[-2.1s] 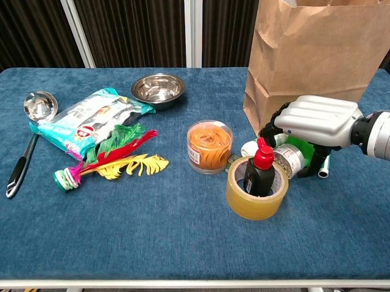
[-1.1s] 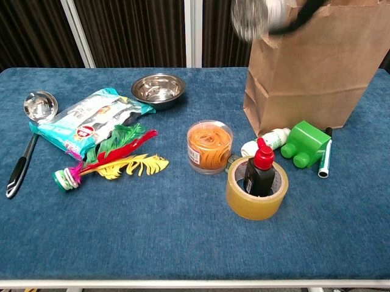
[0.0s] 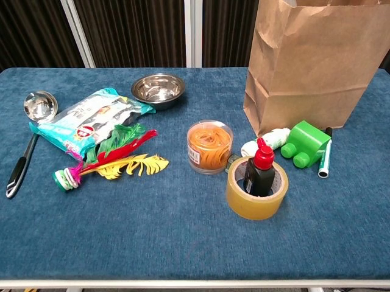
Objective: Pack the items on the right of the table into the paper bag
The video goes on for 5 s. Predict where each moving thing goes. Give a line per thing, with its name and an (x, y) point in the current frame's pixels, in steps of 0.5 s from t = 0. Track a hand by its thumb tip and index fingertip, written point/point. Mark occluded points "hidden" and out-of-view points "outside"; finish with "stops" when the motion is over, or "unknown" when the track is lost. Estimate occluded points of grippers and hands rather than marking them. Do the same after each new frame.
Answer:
silver and black robot hand: outside outside outside (294, 50)/(271, 0) (341, 121)/(297, 87) (361, 147)/(316, 117) (351, 153)/(315, 119) (338, 159)/(306, 120) (328, 161)/(296, 120) (323, 168)/(291, 126) (324, 168)/(292, 126)

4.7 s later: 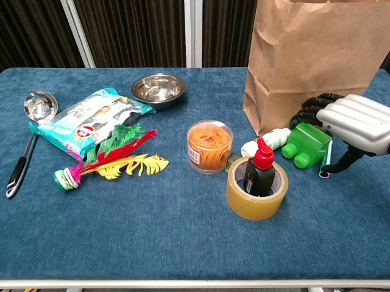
green toy block: (307, 145) (311, 148) (314, 151) (315, 145) (281, 77) (254, 22) hidden hidden hidden hidden hidden
green and white marker: (327, 153) (331, 155) stops
silver and black robot hand: (322, 169)/(291, 128) (325, 167)/(293, 125) (325, 167)/(295, 128) (325, 161)/(297, 122) (292, 95)/(264, 54) (266, 43)/(238, 0) outside outside outside outside outside

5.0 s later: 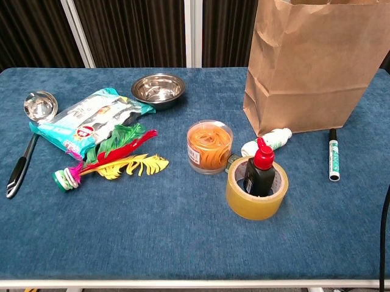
clear tub of orange rubber bands: (210, 147) (210, 147) (210, 147) (210, 147) (210, 147) (210, 147) (210, 147) (205, 145) (199, 131) (198, 114) (204, 112)
silver and black robot hand: outside (275, 77)/(228, 16) (241, 109)/(207, 57) (215, 134)/(189, 89) (212, 152)/(188, 107) (217, 159)/(195, 115) (219, 162)/(198, 119) (215, 161)/(193, 116) (209, 147)/(187, 100) (208, 130)/(186, 83) (214, 129)/(192, 82)

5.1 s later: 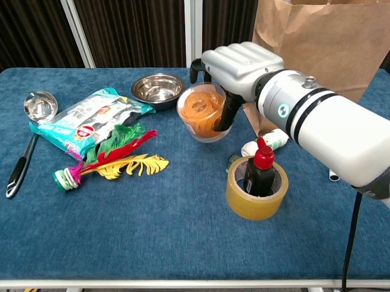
clear tub of orange rubber bands: (205, 112) (186, 32) hidden hidden hidden hidden hidden hidden hidden hidden hidden
green and white marker: (334, 155) (334, 155) (334, 155) (334, 155) (334, 155) (334, 155) (333, 155) (331, 155) (328, 154) stops
silver and black robot hand: (214, 129)/(193, 82) (202, 54)/(180, 0) outside outside outside outside outside outside outside (308, 95)/(254, 26) (301, 158)/(239, 92)

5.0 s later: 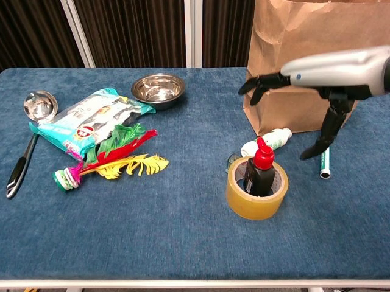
yellow tape roll: (257, 188) (257, 188) (257, 188) (256, 187) (252, 184) (251, 179) (247, 162) (239, 105) (230, 35) hidden hidden
black bottle with red cap: (259, 172) (259, 172) (258, 173) (258, 172) (256, 171) (257, 168) (251, 164) (249, 163) (251, 165) stops
silver and black robot hand: (301, 158)/(239, 92) (291, 197)/(229, 137) (283, 204)/(222, 147) (282, 203)/(223, 146) (273, 199)/(219, 144) (272, 194)/(230, 150) (269, 176)/(227, 131) (263, 122)/(219, 72) (257, 57)/(210, 0) outside outside

